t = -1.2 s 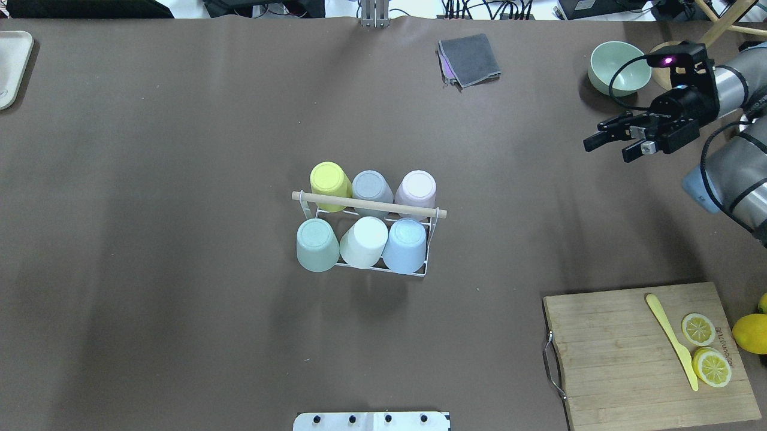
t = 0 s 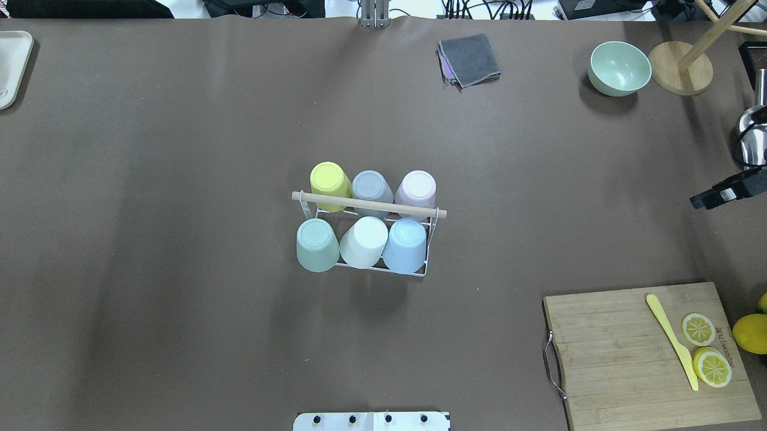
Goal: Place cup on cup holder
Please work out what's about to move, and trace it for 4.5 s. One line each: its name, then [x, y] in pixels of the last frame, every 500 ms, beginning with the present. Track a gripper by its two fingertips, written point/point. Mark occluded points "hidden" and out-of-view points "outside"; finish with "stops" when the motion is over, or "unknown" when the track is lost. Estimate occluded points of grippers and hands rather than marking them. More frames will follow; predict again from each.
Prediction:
robot's right gripper: [703, 206]/[692, 203] [733, 211]/[740, 211] [763, 210]/outside outside outside outside outside outside stops

